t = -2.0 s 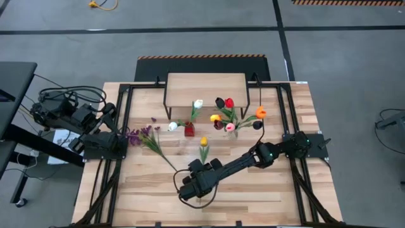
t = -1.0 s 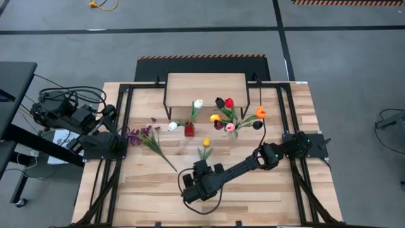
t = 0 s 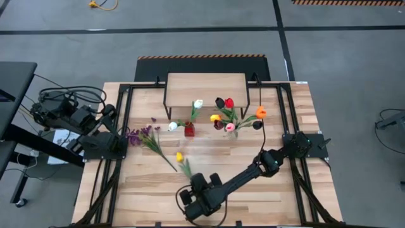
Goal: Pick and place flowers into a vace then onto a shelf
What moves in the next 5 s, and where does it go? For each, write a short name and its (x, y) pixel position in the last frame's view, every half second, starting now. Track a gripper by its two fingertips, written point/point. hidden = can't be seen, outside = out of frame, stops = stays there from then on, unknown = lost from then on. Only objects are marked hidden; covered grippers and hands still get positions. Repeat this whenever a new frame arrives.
yellow tulip: (188, 172) (182, 170) (169, 168) (156, 167) (141, 170) (132, 162) (131, 149) (129, 145) stops
robot's left gripper: (121, 137)/(111, 148) (124, 139)/(116, 150) (125, 138)/(117, 149) (134, 135)/(127, 146) (140, 138)/(133, 149) (143, 146)/(136, 157) (141, 146)/(133, 157) (139, 148)/(131, 159) (140, 145)/(137, 151) (139, 148)/(139, 149) (140, 150)/(140, 150)
robot's right gripper: (195, 181)/(195, 181) (190, 179)/(190, 179) (180, 177)/(180, 177) (170, 174)/(170, 174) (154, 176)/(154, 176) (147, 169)/(147, 169) (146, 154)/(146, 154) (144, 149)/(144, 149) (144, 148)/(144, 148) (144, 152)/(144, 151) (142, 156)/(145, 152)

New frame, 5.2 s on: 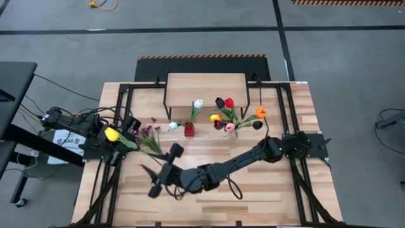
yellow tulip: (131, 144) (133, 141) (144, 135) (154, 128) (169, 116) (178, 106) (180, 107) (181, 108) (183, 107) (187, 108) (191, 110)
robot's left gripper: (140, 150)/(140, 150) (142, 145)/(142, 146) (160, 145)/(160, 145) (161, 129)/(161, 129) (173, 116)/(173, 116) (181, 106)/(181, 106) (183, 109)/(183, 109) (183, 107)/(183, 107) (185, 106)/(185, 106) (189, 109)/(189, 110) (188, 107)/(187, 112)
robot's right gripper: (141, 164)/(147, 154) (158, 195)/(164, 178) (201, 213)/(198, 196) (219, 215)/(215, 199) (231, 199)/(226, 185) (228, 192)/(225, 179) (225, 173)/(227, 161) (225, 174)/(227, 161) stops

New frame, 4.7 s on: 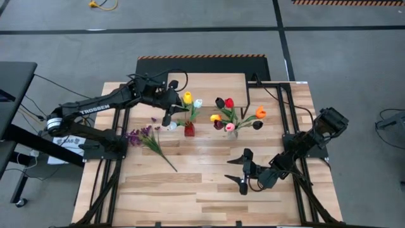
purple flower bunch: (149, 141) (149, 141) (149, 141) (149, 141) (149, 141) (149, 141) (149, 141) (149, 141) (149, 140) (149, 140) (147, 153)
robot's left gripper: (189, 108)/(189, 110) (186, 107)/(186, 114) (179, 103)/(178, 111) (157, 105)/(155, 115) (142, 110)/(139, 120) (131, 111)/(128, 122) (127, 112)/(124, 122) stops
robot's right gripper: (225, 175)/(227, 163) (225, 177)/(226, 165) (225, 178)/(226, 166) (220, 177)/(222, 165) (196, 179)/(201, 168) (174, 176)/(181, 166) (165, 173)/(172, 164) (169, 170)/(177, 162) (175, 166)/(178, 163) (178, 167)/(179, 167) (180, 172)/(180, 172)

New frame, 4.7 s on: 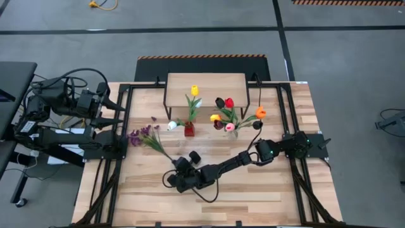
purple flower bunch: (149, 140) (146, 162) (142, 185) (135, 195) (115, 158) (94, 120) (89, 116) (90, 120) (90, 115) (91, 110) (92, 107)
robot's left gripper: (128, 111)/(125, 121) (128, 111)/(125, 121) (128, 111)/(125, 120) (128, 111)/(125, 121) (124, 118)/(118, 129) (137, 124)/(128, 133) (141, 117)/(133, 127) (139, 119)/(130, 130) (141, 123)/(133, 133) (139, 120)/(131, 131) (139, 121)/(137, 123)
robot's right gripper: (179, 169)/(179, 169) (179, 178)/(179, 178) (184, 188)/(184, 188) (188, 202)/(188, 202) (171, 164)/(171, 163) (156, 137)/(156, 137) (153, 137)/(153, 137) (154, 133)/(154, 132) (155, 135)/(155, 135) (154, 131)/(154, 130) (153, 132)/(154, 130)

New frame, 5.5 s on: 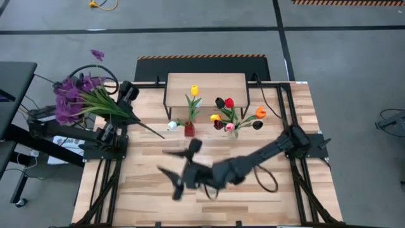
purple flower bunch: (94, 103) (113, 100) (137, 100) (159, 117) (170, 118) (178, 109) (179, 113) (180, 117) (172, 109) (154, 96) (153, 89)
robot's left gripper: (139, 121)/(139, 121) (150, 113)/(150, 113) (173, 113)/(173, 113) (185, 133)/(185, 133) (193, 138)/(193, 138) (194, 123)/(194, 123) (197, 107)/(197, 107) (193, 112)/(193, 112) (189, 107)/(189, 107) (172, 98)/(172, 98) (180, 98)/(180, 98)
robot's right gripper: (157, 165)/(162, 151) (200, 212)/(199, 207) (228, 202)/(228, 202) (241, 181)/(241, 181) (245, 167)/(245, 167) (245, 164)/(245, 164) (245, 161)/(245, 161) (250, 153)/(250, 153) stops

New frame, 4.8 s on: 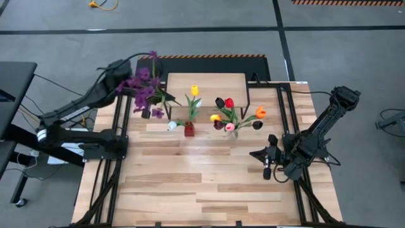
purple flower bunch: (149, 90) (158, 88) (163, 93) (170, 96) (172, 97) (173, 99) (173, 100) (174, 100) (175, 101) (172, 99) (171, 98)
robot's left gripper: (174, 99)/(174, 99) (179, 102)/(179, 102) (179, 108)/(179, 108) (186, 111)/(186, 111) (185, 115)/(185, 115) (186, 116)/(186, 116) (187, 114)/(187, 114) (186, 114)/(186, 114) (188, 114)/(188, 114) stops

